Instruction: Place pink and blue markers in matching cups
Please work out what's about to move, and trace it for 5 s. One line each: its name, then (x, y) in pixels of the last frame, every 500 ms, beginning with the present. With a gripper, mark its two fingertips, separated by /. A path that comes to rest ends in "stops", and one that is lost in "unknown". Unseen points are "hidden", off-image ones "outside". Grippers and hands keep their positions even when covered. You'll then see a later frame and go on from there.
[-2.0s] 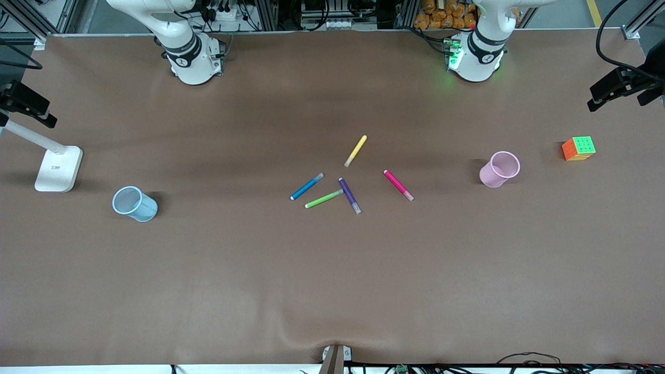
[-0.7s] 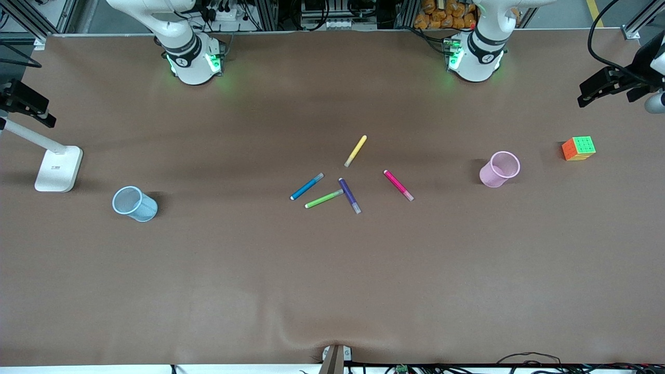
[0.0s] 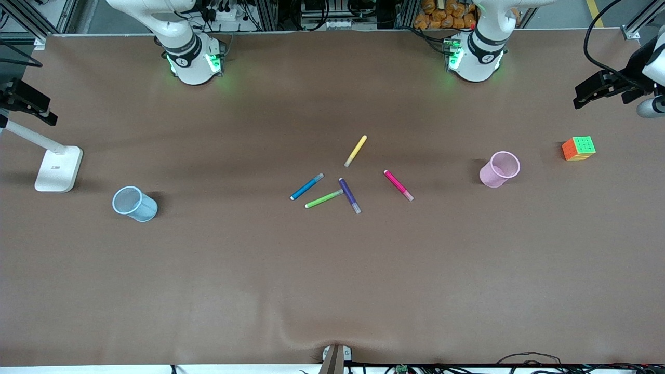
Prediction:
robot's left gripper: (579, 106)/(623, 101) (574, 108)/(618, 103) (569, 112)/(611, 106) (556, 124)/(596, 117) (546, 140)/(584, 132) (528, 145)/(564, 136) (522, 151)/(557, 140) (491, 159)/(521, 147) (459, 170)/(486, 156) (442, 176)/(466, 161) (428, 185)/(448, 168)
robot's right gripper: (8, 124)/(55, 122) (9, 124)/(55, 122) (9, 124)/(55, 122) (10, 123)/(56, 121) (10, 123)/(56, 121) (11, 123)/(57, 121) (11, 123)/(57, 121) (20, 133)/(64, 131) (26, 139)/(69, 137) (27, 141)/(70, 138) (43, 154)/(83, 153)

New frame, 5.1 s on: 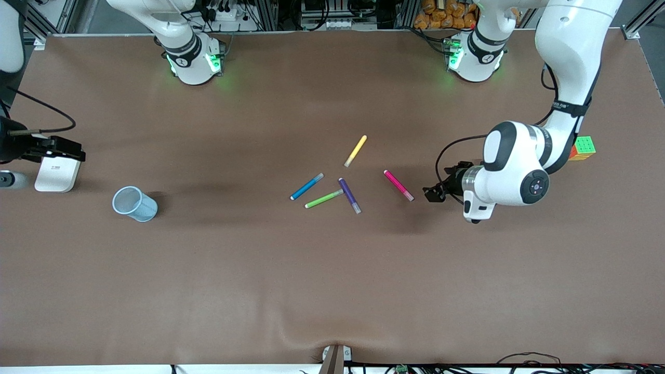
pink marker: (398, 185) (398, 185) (398, 185) (401, 186) (407, 188) (414, 189) (436, 186) (475, 178) (514, 170) (527, 163) (530, 158)
robot's left gripper: (426, 188)/(446, 170) (414, 199)/(429, 178) (403, 197)/(418, 177) (401, 199)/(413, 183) (404, 194)/(407, 190) (412, 199)/(415, 195) (447, 193)/(450, 189) (481, 191)/(484, 187) (531, 183)/(535, 180) (547, 169)/(551, 166) (543, 167)/(547, 164)
robot's right gripper: (42, 158)/(83, 157) (54, 161)/(92, 162) (105, 163)/(140, 170) (167, 155)/(198, 170) (221, 155)/(246, 175) (276, 157)/(295, 179) (301, 160)/(318, 180) (309, 167)/(321, 182) (315, 171)/(324, 182) (320, 175)/(323, 178) (308, 174)/(311, 177)

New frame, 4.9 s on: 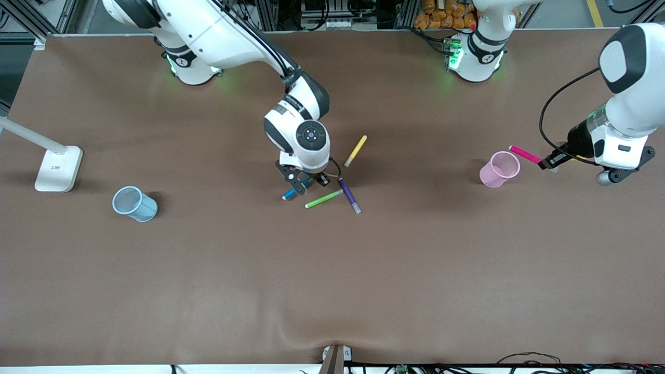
pink marker: (531, 157) (524, 164) (519, 166) (517, 165) (514, 166) (510, 167) (507, 169) stops
blue marker: (299, 187) (267, 187) hidden (172, 185) (146, 184) (134, 184) (127, 185) (126, 188) (130, 190) (132, 195) (134, 201)
robot's left gripper: (544, 166)/(548, 163) (535, 171)/(539, 168) (529, 172)/(533, 169) (526, 170)/(530, 167) (523, 171)/(526, 169) (518, 171)/(522, 169) (517, 173)/(522, 169) (519, 178)/(539, 165) (553, 169)/(583, 158) (614, 143)/(654, 138) (626, 122)/outside
robot's right gripper: (312, 174)/(315, 177) (283, 169)/(286, 173) (235, 159)/(239, 163) (186, 154)/(191, 157) (157, 154)/(161, 157) (142, 155)/(147, 157) (129, 157)/(134, 159) (129, 162)/(133, 164) (134, 164)/(138, 167) (135, 167)/(139, 170) (113, 161)/(134, 175)

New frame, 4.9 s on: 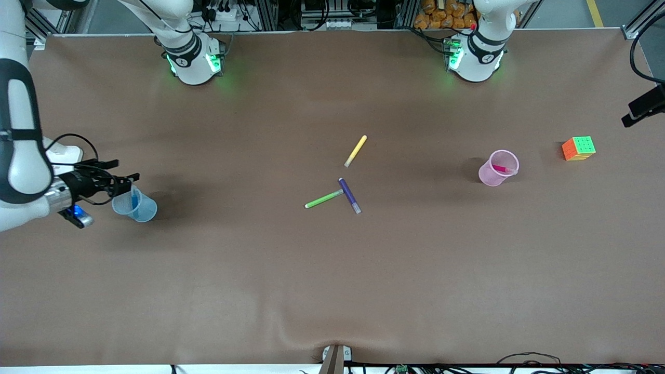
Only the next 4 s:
robot's left gripper: (627, 125)/outside (619, 119)/(663, 115) (605, 114)/(649, 109) (602, 111)/(646, 106) (603, 113)/(647, 108) (605, 114)/(650, 109) (595, 108)/(641, 105) (586, 94)/(631, 90) (584, 95)/(629, 90)
robot's right gripper: (120, 163)/(138, 175) (101, 167)/(131, 178) (90, 171)/(130, 179) (78, 166)/(121, 175) (47, 132)/(91, 142) (27, 129)/(72, 133) (31, 121)/(74, 123) (31, 120)/(74, 121) (36, 123)/(78, 123)

